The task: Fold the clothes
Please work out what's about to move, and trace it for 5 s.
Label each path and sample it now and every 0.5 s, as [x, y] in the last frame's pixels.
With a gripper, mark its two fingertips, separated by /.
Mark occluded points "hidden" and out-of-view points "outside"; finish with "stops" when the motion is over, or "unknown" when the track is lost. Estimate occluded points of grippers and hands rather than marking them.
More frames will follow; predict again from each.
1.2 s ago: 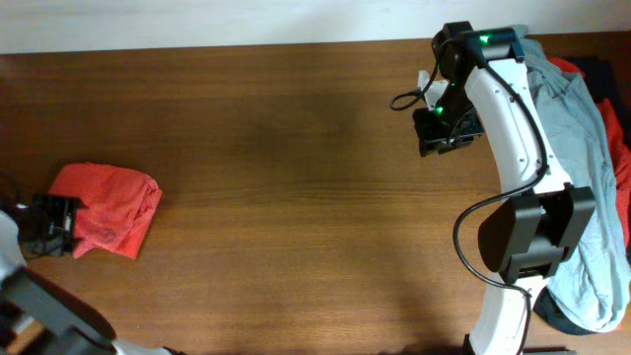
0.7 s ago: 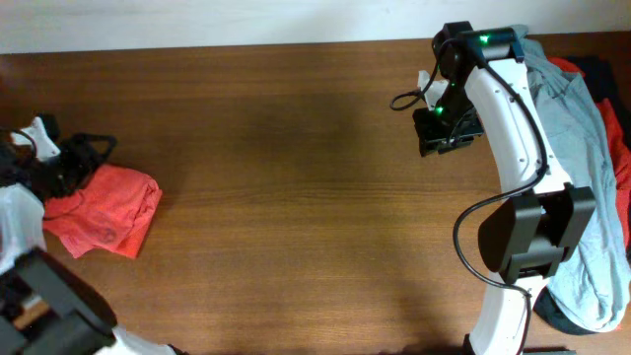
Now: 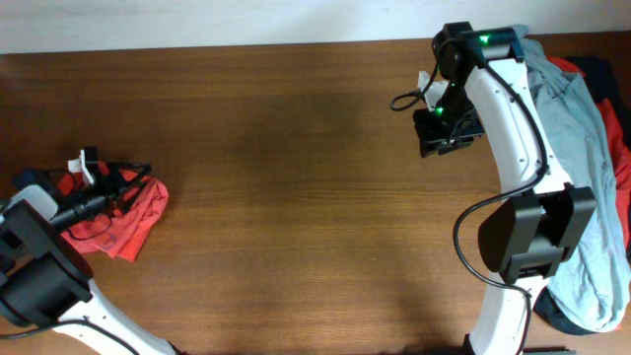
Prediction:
robot's left gripper: [151, 184]/[153, 167] [141, 146]/[179, 141] [165, 156]/[215, 159] [147, 171]/[202, 174] [145, 191]/[203, 194] [151, 192]/[206, 194] [154, 192]/[208, 195] [154, 193]/[208, 196] [154, 193]/[209, 196] [167, 192]/[221, 198] [163, 214]/[220, 221]
robot's right gripper: [423, 155]/[438, 152] [437, 114]/[462, 114] [446, 109]/[498, 114] [466, 138]/[528, 136] [453, 232]/[510, 229] [453, 232]/[509, 230] [465, 260]/[524, 257] [441, 215]/[492, 213] stops

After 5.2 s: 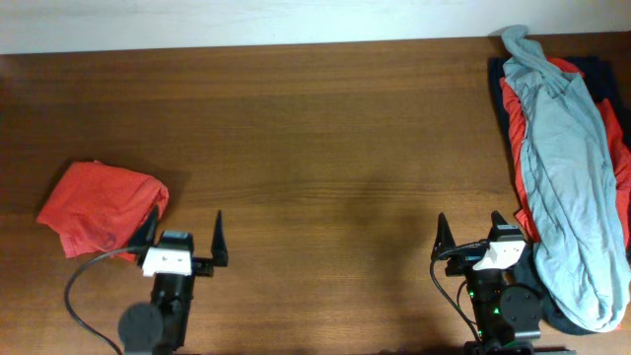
robot's left gripper: [157, 206]/[215, 210] [157, 223]/[212, 224] stops

